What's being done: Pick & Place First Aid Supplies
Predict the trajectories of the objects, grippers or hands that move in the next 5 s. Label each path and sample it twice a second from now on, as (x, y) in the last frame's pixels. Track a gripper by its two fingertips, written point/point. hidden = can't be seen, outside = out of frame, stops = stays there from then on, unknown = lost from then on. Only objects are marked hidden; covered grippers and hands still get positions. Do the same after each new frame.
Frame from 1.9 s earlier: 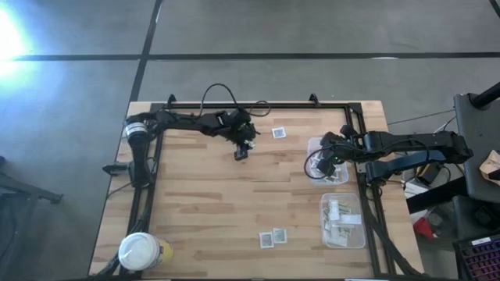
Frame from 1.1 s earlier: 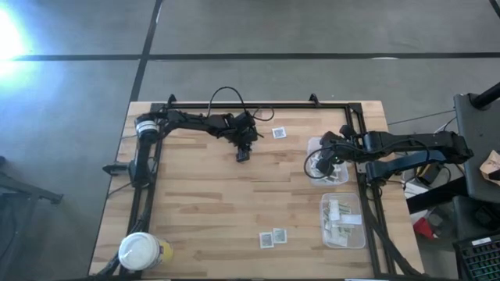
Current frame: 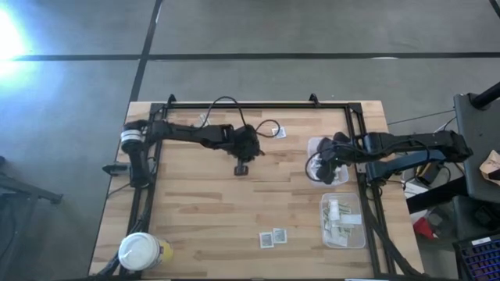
green and white bandage packet: hidden hidden (284, 169) (287, 168) (289, 168) hidden hidden hidden hidden hidden (337, 208)
robot's left gripper: (253, 160)/(253, 160) (263, 170)/(263, 170) (281, 172)/(281, 172) (285, 169)/(285, 169) (285, 168)/(285, 168) (278, 156)/(278, 160) (251, 135)/(254, 144) (258, 136)/(260, 145) (256, 134)/(258, 143) (248, 143)/(250, 151) (239, 142)/(241, 151)
robot's right gripper: (318, 162)/(320, 158) (301, 173)/(301, 169) (289, 179)/(289, 170) (287, 172)/(287, 166) (291, 170)/(291, 170) (311, 178)/(311, 178) (334, 206)/(334, 206) (343, 211)/(343, 211) (341, 213)/(342, 208) (313, 168)/(314, 163) (296, 133)/(299, 127)

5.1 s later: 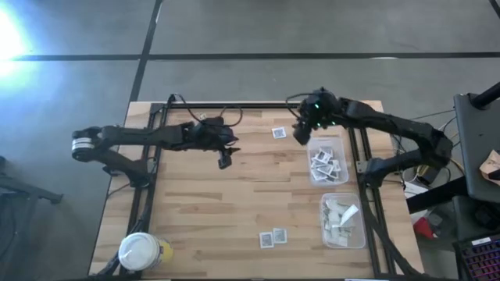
square white wipe packet: (279, 133) (279, 133) (279, 133) hidden hidden hidden (290, 135) (304, 139) (319, 148) (322, 153) (323, 155)
robot's left gripper: (238, 140)/(240, 149) (235, 137)/(237, 146) (235, 137)/(237, 146) (235, 137)/(237, 146) (235, 137)/(237, 146) (234, 137)/(236, 146) (234, 137)/(237, 146) (227, 129)/(232, 137) (218, 120)/(225, 126) (213, 123)/(220, 130) (209, 118)/(216, 124)
robot's right gripper: (293, 128)/(297, 123) (283, 123)/(288, 118) (281, 130)/(286, 125) (280, 134)/(286, 130) (282, 133)/(285, 131) (286, 133)/(286, 133) (291, 133)/(291, 133) (307, 136)/(307, 136) (325, 150)/(325, 150) (326, 153)/(326, 153) (324, 151)/(327, 147)

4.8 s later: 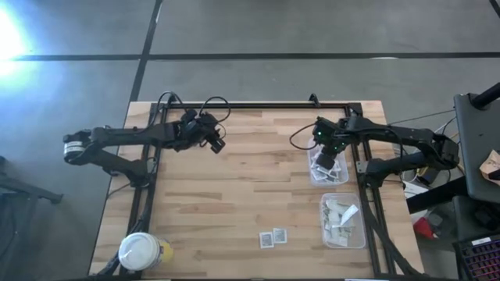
green and white bandage packet: hidden (205, 123) (205, 123) (205, 123) (205, 123) (207, 125) (211, 131) (214, 138) (216, 141) stops
robot's left gripper: (213, 122)/(219, 129) (203, 113)/(210, 116) (205, 110)/(212, 113) (201, 115)/(208, 118) (199, 113)/(206, 115) (201, 113)/(208, 114) (201, 124)/(207, 124) (212, 133)/(218, 135) (209, 126)/(215, 128) (211, 129)/(217, 132) (212, 131)/(217, 134)

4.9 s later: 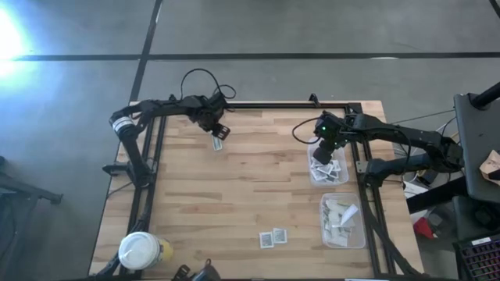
green and white bandage packet: (216, 141) (218, 141) (219, 141) (220, 141) hidden (280, 150) (284, 148) stops
robot's left gripper: (212, 129)/(217, 133) (211, 133)/(216, 136) (212, 134)/(213, 134) (223, 135)/(223, 135) (252, 140)/(252, 140) (273, 144)/(273, 144) (278, 142)/(278, 142) stops
robot's right gripper: (321, 147)/(322, 145) (321, 147)/(322, 145) (321, 148)/(322, 145) (317, 157)/(318, 155) (298, 164)/(299, 162) (289, 160)/(290, 154) (288, 154)/(289, 147) (289, 152)/(289, 151) (292, 153)/(292, 153) (287, 151)/(288, 148) (284, 149)/(285, 148)

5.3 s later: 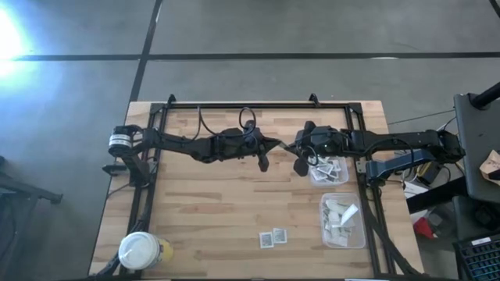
green and white bandage packet: (285, 147) hidden hidden hidden hidden hidden (342, 226) stops
robot's left gripper: (280, 141)/(280, 141) (276, 140)/(279, 146) (272, 140)/(275, 148) (270, 141)/(273, 149) (269, 149)/(271, 157) (259, 179)/(259, 188) (251, 211)/(250, 220) (243, 215)/(242, 224) (235, 212)/(235, 221) stops
robot's right gripper: (285, 149)/(285, 149) (297, 157)/(297, 157) (331, 183)/(331, 183) (345, 214)/(345, 214) (341, 222)/(341, 220) (328, 224)/(329, 220) (299, 226)/(298, 222) (286, 231)/(284, 223) (284, 229)/(283, 222) (284, 233)/(284, 227) (285, 229)/(285, 228)

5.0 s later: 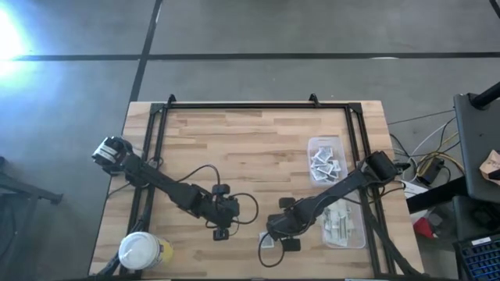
robot's left gripper: (234, 212)/(235, 221) (236, 212)/(237, 222) (249, 217)/(247, 227) (258, 222)/(255, 230) (262, 232)/(257, 240) (262, 241)/(257, 246) (262, 239)/(257, 242) (267, 234)/(262, 236) (263, 232)/(263, 232) stops
robot's right gripper: (285, 229)/(285, 228) (290, 222)/(290, 222) (307, 179)/(307, 179) (327, 161)/(327, 160) (339, 163)/(340, 162) (331, 162)/(335, 157) (326, 160)/(330, 155) (325, 160)/(330, 155) (326, 160)/(329, 156) (322, 171)/(324, 167) (307, 199)/(307, 196)

